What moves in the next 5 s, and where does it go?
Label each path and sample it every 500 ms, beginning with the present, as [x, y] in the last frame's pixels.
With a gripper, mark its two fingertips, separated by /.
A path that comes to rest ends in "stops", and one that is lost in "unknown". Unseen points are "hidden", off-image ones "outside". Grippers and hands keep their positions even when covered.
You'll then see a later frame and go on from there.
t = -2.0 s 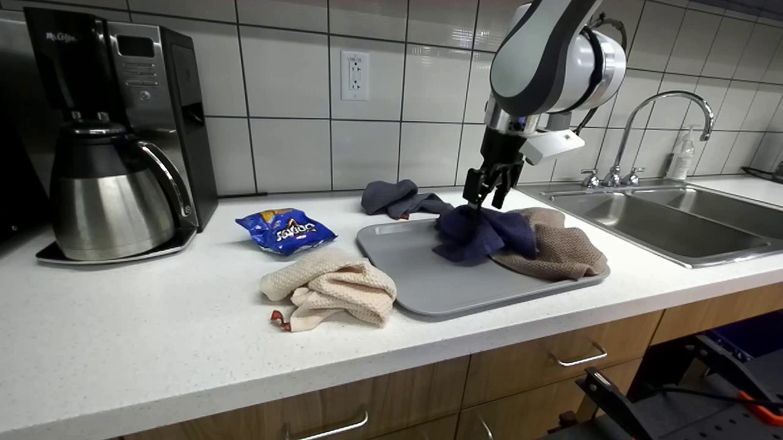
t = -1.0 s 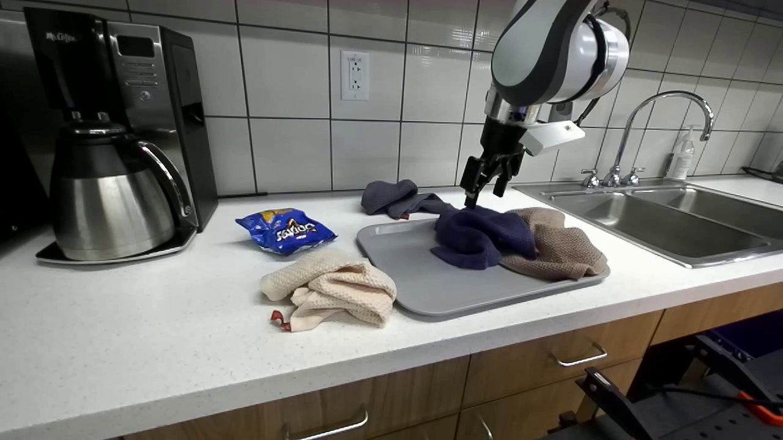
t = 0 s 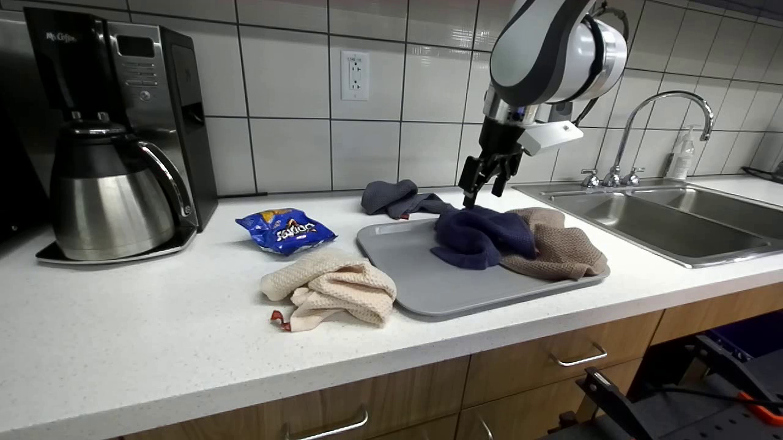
gripper: [494, 195]/[469, 207] [476, 183]/[450, 194] [459, 182]/[431, 191] [442, 181]/[415, 191] [432, 182]/[406, 191] [420, 184]/[396, 194] [414, 189]/[390, 199] [410, 194]/[387, 204] [410, 198]/[388, 209] [406, 201]/[392, 209] [398, 200]/[395, 201]

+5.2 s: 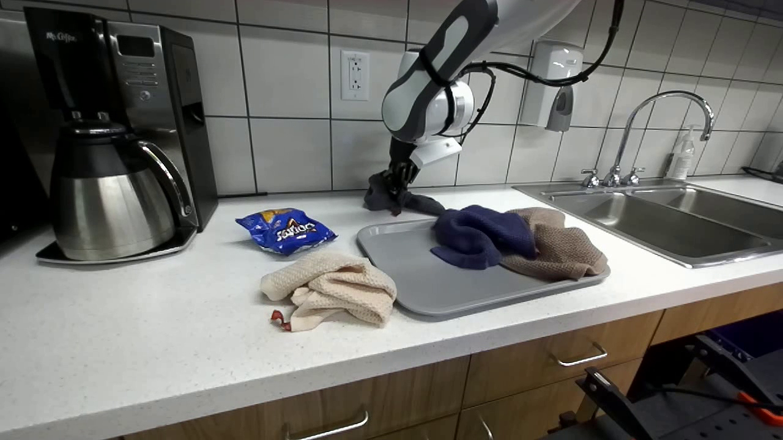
dark grey towel: [400, 196] [401, 193] [405, 186] [411, 175] [414, 171] [419, 168] [425, 178] [433, 185] [436, 194] [438, 203] [435, 210]
gripper: [398, 198]/[395, 200] [401, 195]/[398, 197] [404, 187]/[402, 189] [410, 176]/[407, 178] [413, 172]/[410, 174] [418, 169]/[416, 172] [423, 178]/[421, 181] [431, 184]/[430, 187] [436, 193]/[434, 195] [437, 203]/[436, 206] [434, 217]/[433, 220]

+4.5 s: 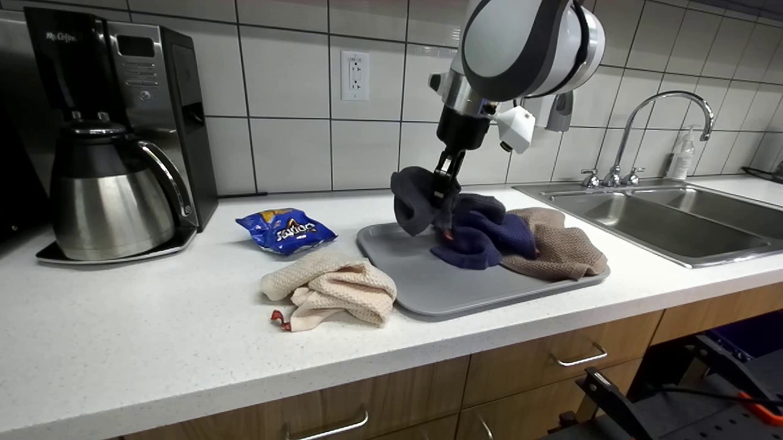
dark grey towel: [438, 203] [435, 210] [433, 217] [430, 221] stops
gripper: [437, 202]/[436, 205] [434, 216]/[433, 219] [431, 220]/[430, 223] [431, 219]/[429, 224] [435, 207]/[428, 225] [441, 198]/[432, 219] [441, 199]/[431, 221] [441, 199]/[431, 221] [440, 198]/[431, 220] [431, 197]/[422, 219] [420, 186]/[413, 210]

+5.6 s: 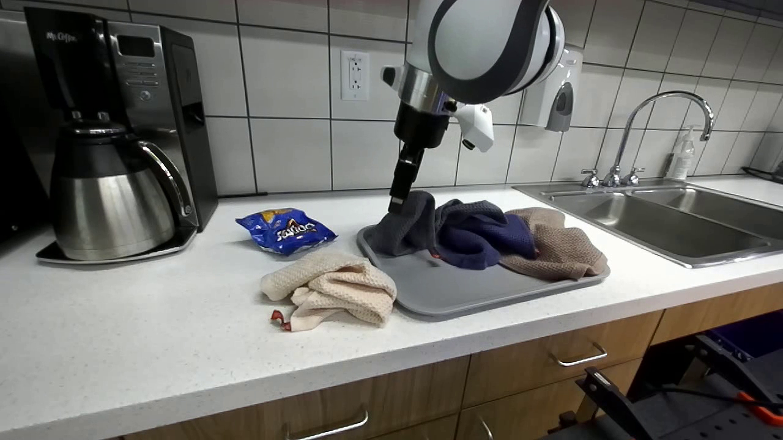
gripper: [401, 185]/[395, 211] [379, 188]/[377, 216] [349, 197]/[354, 229] [337, 209]/[348, 244] [339, 219]/[353, 253] [351, 231]/[367, 263] [353, 248]/[372, 281] [353, 260]/[373, 293] [353, 260]/[371, 291] [344, 265]/[360, 297] [342, 277]/[352, 297]

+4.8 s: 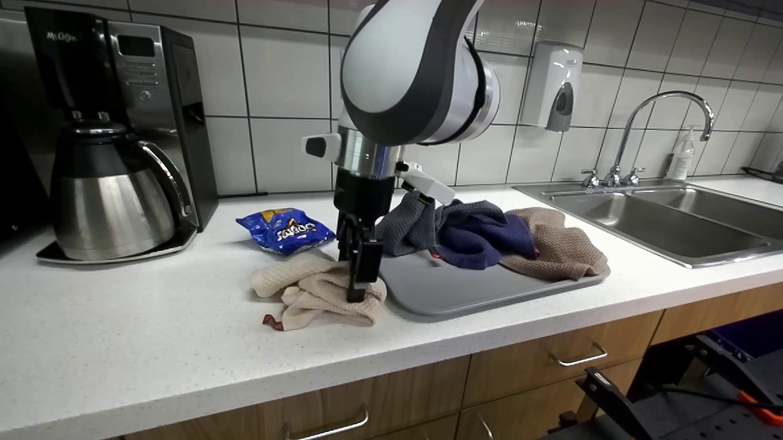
cream waffle towel: [322, 290] [315, 283] [309, 274] [309, 247] [327, 227] [356, 211] [382, 205] [407, 209] [422, 204] [427, 218] [437, 230]
gripper: [342, 271]/[356, 298] [343, 283]/[347, 292] [335, 269]/[336, 273] [335, 243]/[336, 247] [352, 222]/[353, 226] [379, 206]/[379, 210] [403, 201]/[403, 205] [429, 206]/[429, 209] [442, 202]/[442, 205] [447, 216]/[446, 219] [455, 228]/[454, 231]

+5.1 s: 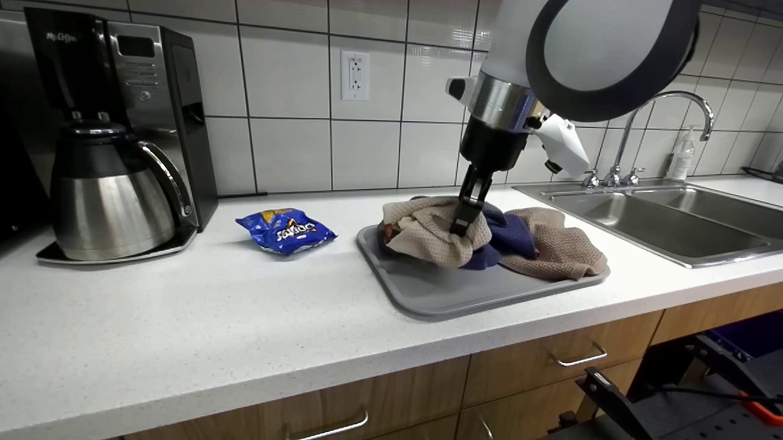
cream waffle towel: [438, 231] [445, 247] [449, 256] stops
gripper: [456, 229]/[456, 233] [466, 245]/[465, 249] [469, 248]/[467, 259] [467, 228]/[464, 257] [470, 196]/[464, 228] [488, 182]/[476, 212] [518, 177]/[496, 202] [549, 176]/[520, 198] [578, 170]/[545, 188] [605, 167]/[567, 181] [613, 164]/[573, 172]

